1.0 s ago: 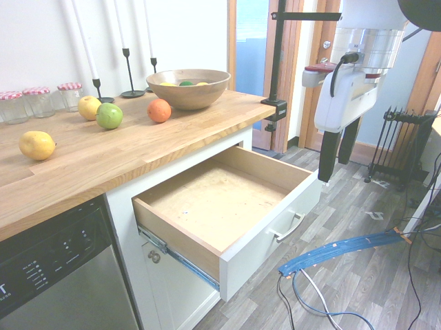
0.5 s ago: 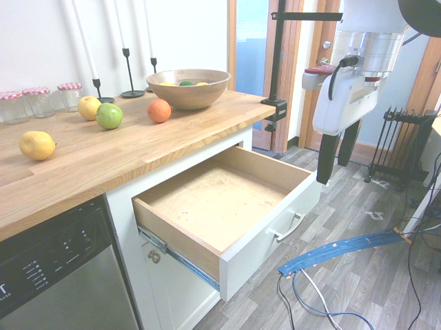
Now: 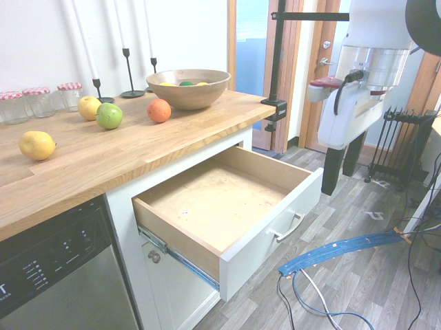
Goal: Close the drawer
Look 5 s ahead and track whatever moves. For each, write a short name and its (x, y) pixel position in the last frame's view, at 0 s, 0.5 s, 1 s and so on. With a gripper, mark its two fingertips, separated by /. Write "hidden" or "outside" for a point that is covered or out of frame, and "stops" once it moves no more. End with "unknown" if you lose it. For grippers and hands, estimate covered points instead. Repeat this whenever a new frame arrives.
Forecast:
wooden drawer with white front: (225, 208) (225, 208) (225, 208) (225, 208) (225, 208) (225, 208) (225, 208) (221, 207) (217, 205) (212, 202) (201, 195)
white gripper with black fingers: (327, 194)/(348, 175) (320, 215)/(340, 197) (314, 236)/(333, 218) (297, 246)/(316, 228) (291, 251)/(311, 233) (291, 251)/(309, 234) (294, 246)/(306, 237) (292, 242)/(300, 236) (287, 237)/(292, 233) (281, 232)/(284, 230) (266, 224)/(269, 222)

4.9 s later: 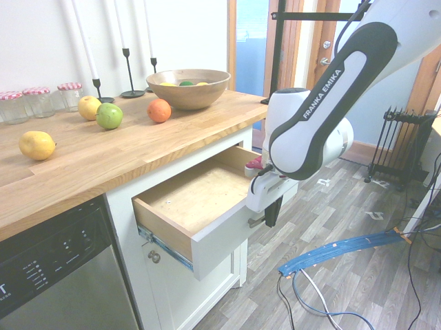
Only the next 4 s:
wooden drawer with white front: (203, 197) (189, 189) (179, 184) (172, 179) (169, 178) (166, 177) stops
white gripper with black fingers: (269, 226)/(272, 225) (252, 214)/(255, 213) (239, 210)/(242, 208) (228, 207)/(231, 206) (223, 205)/(226, 204) (219, 204)/(222, 202) (217, 203)/(220, 201) (212, 203)/(220, 199) (223, 204)/(238, 195)

